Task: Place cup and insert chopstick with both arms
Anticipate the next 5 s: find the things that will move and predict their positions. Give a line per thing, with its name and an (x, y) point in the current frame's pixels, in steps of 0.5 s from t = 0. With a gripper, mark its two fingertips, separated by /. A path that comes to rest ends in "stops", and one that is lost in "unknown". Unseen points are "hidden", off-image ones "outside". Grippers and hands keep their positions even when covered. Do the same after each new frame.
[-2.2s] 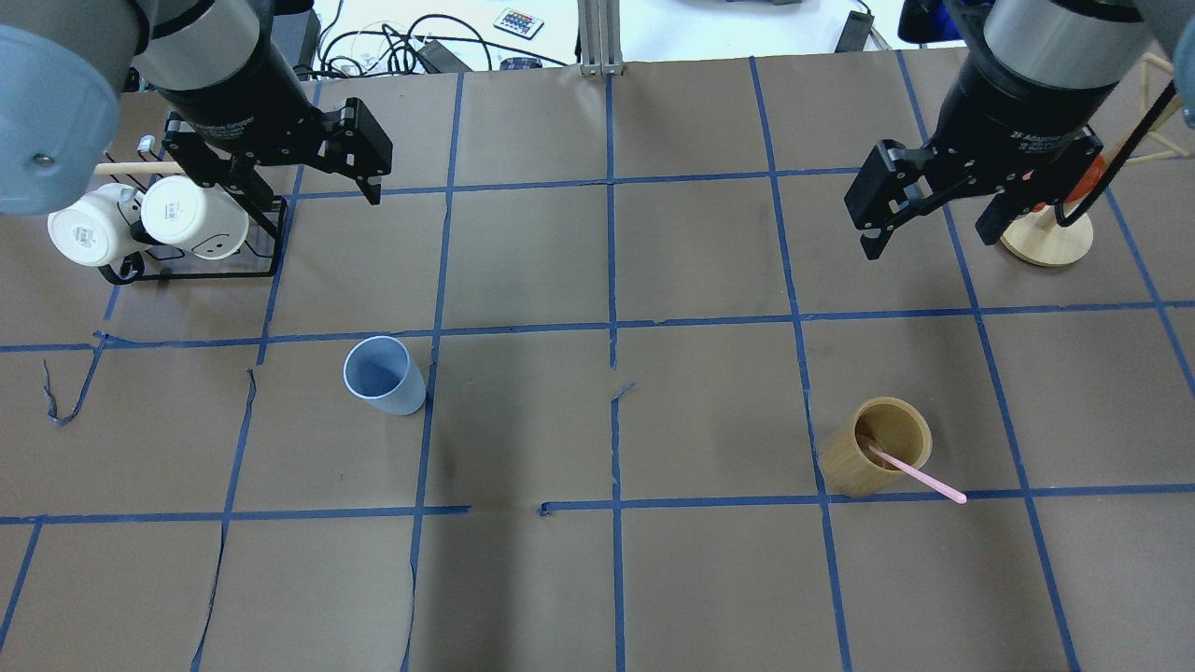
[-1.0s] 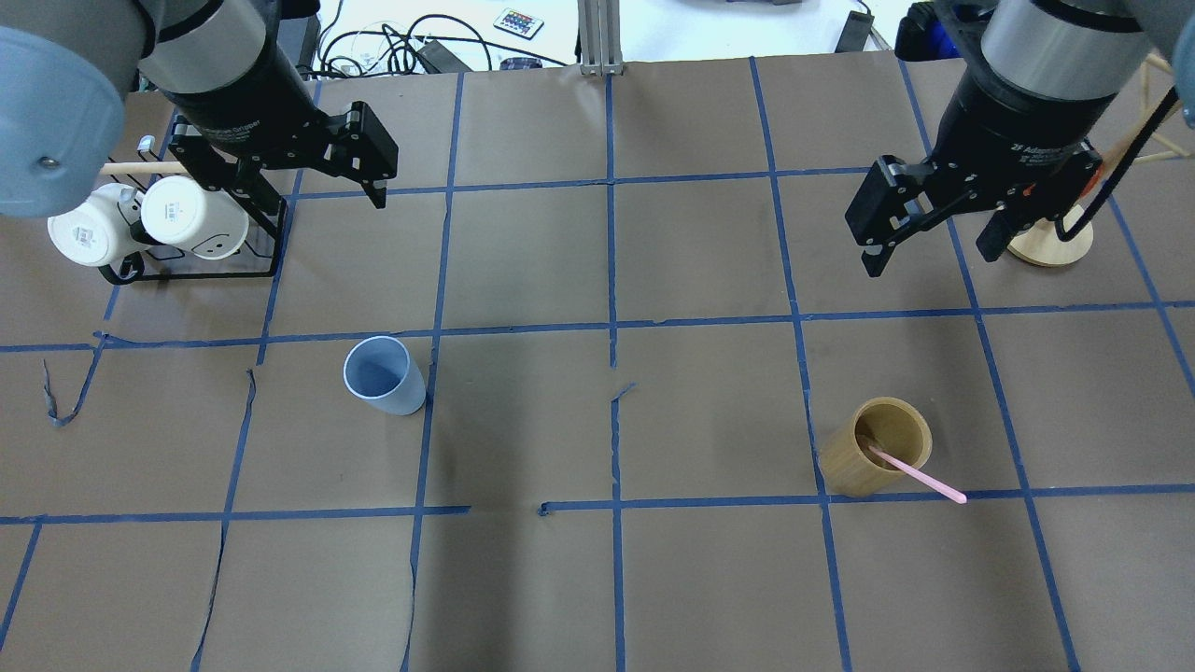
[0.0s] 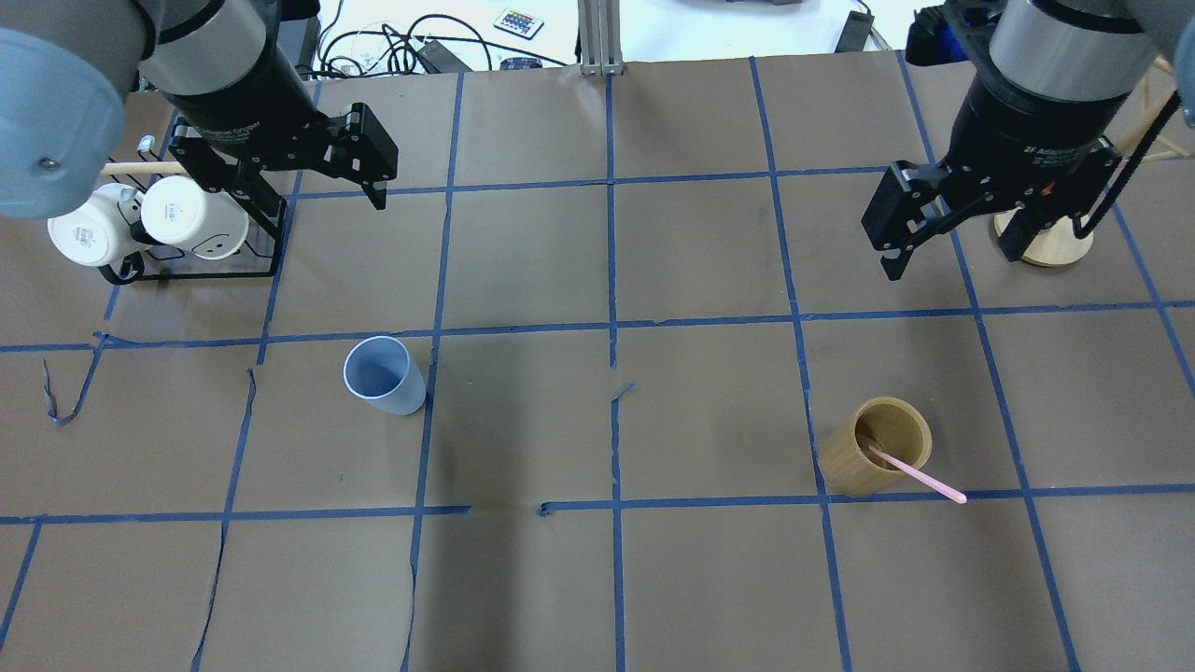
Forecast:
light blue cup: (385, 375) (385, 375) (385, 375) (385, 375) (385, 375) (385, 375) (385, 375) (385, 375) (387, 370) (404, 351) (484, 322)
pink chopstick: (913, 472) (913, 472) (913, 472) (913, 472) (913, 472) (913, 472) (913, 472) (911, 472) (908, 466) (904, 445) (911, 404)
tan bamboo holder cup: (876, 446) (876, 446) (876, 446) (876, 446) (876, 446) (876, 446) (876, 446) (876, 446) (876, 444) (876, 435) (875, 407)
robot's left gripper: (280, 209)/(378, 201) (279, 214)/(377, 206) (273, 249)/(366, 239) (280, 275)/(367, 264) (280, 300)/(360, 290) (288, 340)/(363, 329) (302, 361)/(375, 349) (315, 378)/(383, 367) (340, 383)/(375, 379) (369, 349)/(372, 349) (450, 325)/(454, 325)
robot's right gripper: (892, 270)/(1000, 253) (896, 289)/(1000, 271) (925, 383)/(1023, 364) (920, 461)/(1014, 449) (924, 497)/(998, 493) (925, 499)/(979, 497) (933, 498)/(969, 497) (939, 498)/(960, 498) (931, 495)/(941, 495) (926, 474)/(935, 474) (929, 425)/(939, 426)

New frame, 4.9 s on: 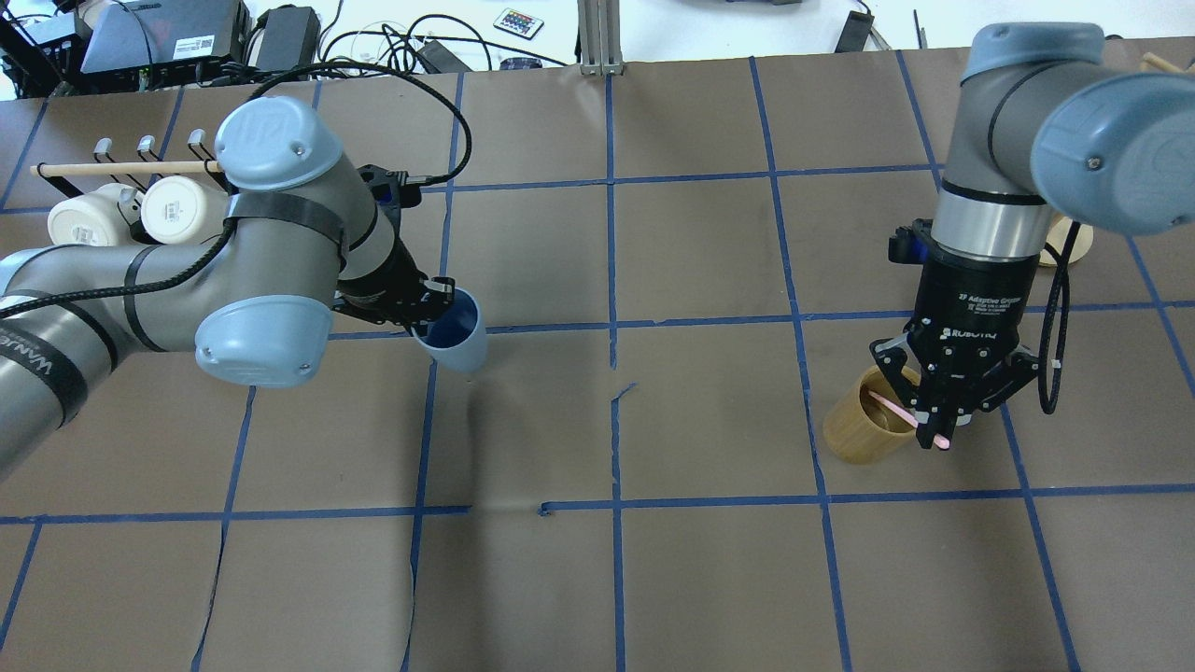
light blue cup: (450, 329) (555, 305) (586, 262) (598, 257) (612, 268) stops
pink chopstick: (906, 416) (924, 379) (940, 382) (931, 386) (924, 403) (921, 409) (929, 390) (894, 333) (807, 263) (698, 183) (637, 149)
robot's left gripper: (418, 329)/(422, 329) (526, 308)/(529, 307) (554, 263)/(557, 262) (568, 257)/(571, 256) (584, 272)/(587, 270) (573, 266)/(605, 257) (487, 216)/(545, 206) (383, 191)/(457, 186) (321, 191)/(407, 186) (309, 199)/(398, 193) (298, 214)/(391, 207)
robot's right gripper: (926, 443)/(936, 443) (942, 403)/(952, 405) (961, 404)/(972, 405) (949, 405)/(959, 406) (942, 415)/(953, 417) (930, 423)/(940, 425) (944, 405)/(955, 407) (963, 358)/(975, 361) (843, 277)/(853, 282) (672, 153)/(677, 161) (617, 107)/(620, 115)

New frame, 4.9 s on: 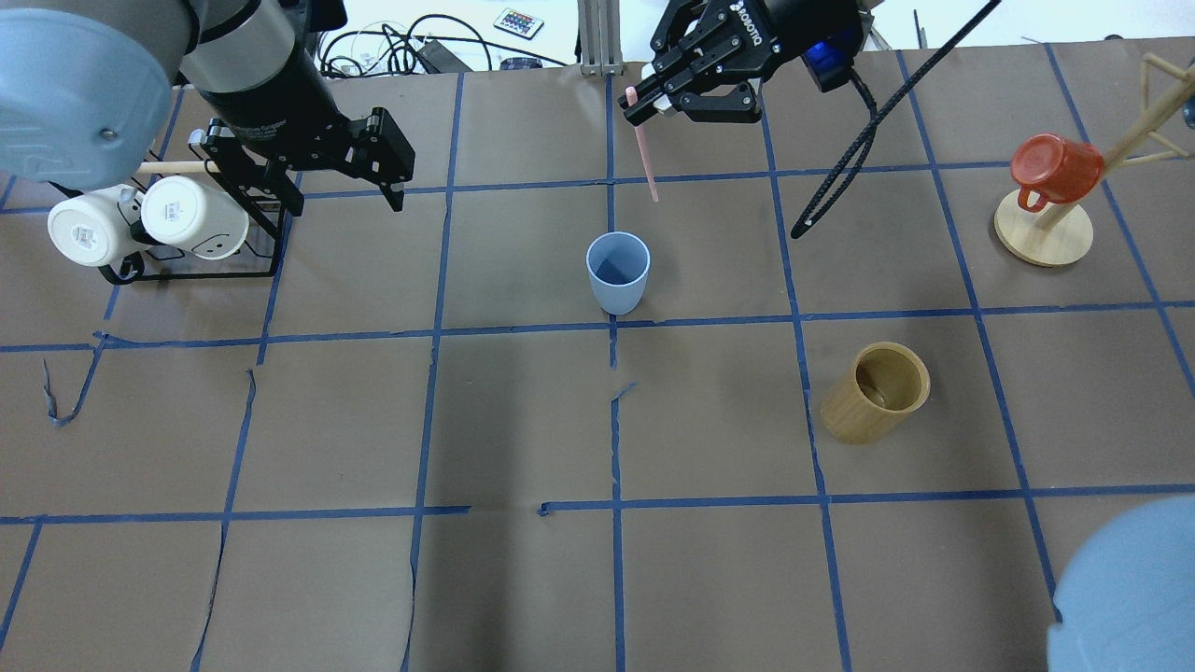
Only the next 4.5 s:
pink chopstick: (644, 146) (621, 159) (618, 191) (614, 217) (601, 256) (592, 271) stops
robot's left gripper: (303, 209)/(395, 203) (286, 220)/(382, 213) (275, 216)/(374, 210) (275, 216)/(375, 210) (278, 217)/(377, 210) (278, 216)/(377, 210) (276, 213)/(375, 206) (279, 203)/(377, 197) stops
robot's right gripper: (624, 111)/(628, 119) (607, 119)/(610, 126) (606, 152)/(608, 159) (606, 162)/(609, 169) (606, 129)/(621, 177) (641, 102)/(677, 180) (712, 149)/(785, 206) (856, 182)/(961, 185) (839, 187)/(942, 180) (811, 201)/(911, 192)

